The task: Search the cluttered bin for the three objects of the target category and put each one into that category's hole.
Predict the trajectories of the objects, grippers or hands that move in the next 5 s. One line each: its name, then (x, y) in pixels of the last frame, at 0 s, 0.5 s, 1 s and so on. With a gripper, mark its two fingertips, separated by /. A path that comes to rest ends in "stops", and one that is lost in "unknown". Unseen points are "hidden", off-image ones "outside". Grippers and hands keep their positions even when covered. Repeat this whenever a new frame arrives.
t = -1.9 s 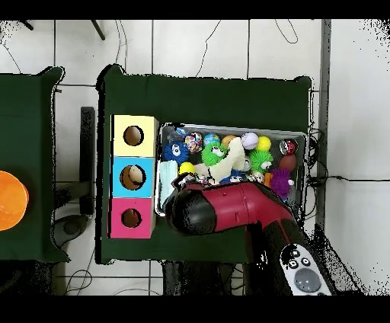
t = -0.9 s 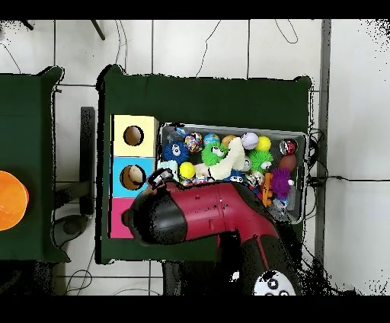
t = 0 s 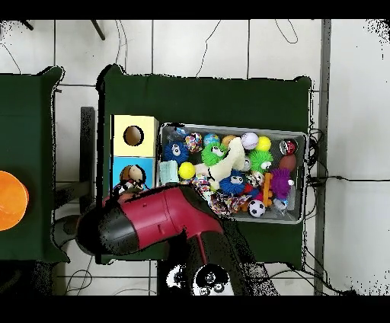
small yellow and red keychain toy: hidden (139, 192) (147, 196) (150, 201) (147, 209) (140, 213) (133, 216) (132, 216) (135, 218) stops
gripper: (144, 188)/(144, 189) (147, 192)/(147, 192) (156, 195)/(157, 196) (157, 202)/(158, 203) (154, 209)/(155, 210) (147, 215)/(148, 215) (140, 216)/(140, 217) (136, 218)/(136, 218) (139, 217)/(140, 218) (142, 214)/(142, 215) (142, 213)/(143, 214)

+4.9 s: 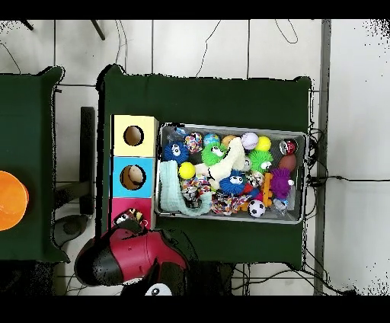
gripper: (142, 213)/(143, 214) (142, 213)/(143, 214) (142, 212)/(142, 213) (141, 211)/(141, 212) (141, 211)/(141, 212) (136, 204)/(144, 213) (136, 203)/(145, 213) (139, 206)/(143, 210) (143, 207)/(143, 207) (148, 205)/(148, 205) (147, 202)/(147, 202)

